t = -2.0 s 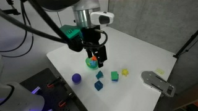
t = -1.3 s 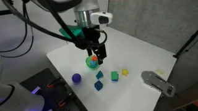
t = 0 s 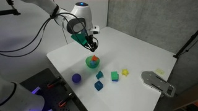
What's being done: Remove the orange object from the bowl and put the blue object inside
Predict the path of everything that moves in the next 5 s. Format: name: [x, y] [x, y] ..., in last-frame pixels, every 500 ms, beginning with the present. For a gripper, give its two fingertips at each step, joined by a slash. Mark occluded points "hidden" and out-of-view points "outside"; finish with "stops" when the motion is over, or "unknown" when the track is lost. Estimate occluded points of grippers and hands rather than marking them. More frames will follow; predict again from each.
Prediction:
orange toy: [94, 58] [94, 58] [94, 58] [94, 59] [95, 59] [99, 55] [105, 57] [108, 66] [107, 75] [107, 77] [107, 77]
gripper: [94, 51]/[87, 46] [94, 54]/[88, 50] [97, 58]/[91, 54] [97, 60]/[92, 57] [97, 59]/[94, 57] [101, 54]/[98, 52] [109, 56]/[106, 54] [112, 66]/[109, 63] [113, 69]/[106, 64] [108, 68]/[101, 63] [98, 70]/[90, 65]

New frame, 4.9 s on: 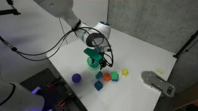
purple-blue ball: [76, 78] [76, 78] [76, 78] [76, 78] [76, 78] [76, 78] [76, 78] [77, 76] [80, 67] [88, 59] [92, 60]
gripper: [101, 69]/[93, 64] [96, 71]/[89, 65] [92, 74]/[85, 68] [87, 76]/[80, 70] [83, 78]/[77, 72] [80, 81]/[74, 74] [80, 81]/[74, 75] [79, 79]/[75, 75] [82, 70]/[78, 66] [90, 60]/[86, 57] [95, 57]/[89, 52]

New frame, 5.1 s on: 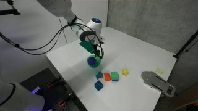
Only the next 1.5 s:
gripper: [95, 57]/[89, 52] [98, 55]/[91, 50] [101, 55]/[94, 50] [100, 51]/[93, 45]

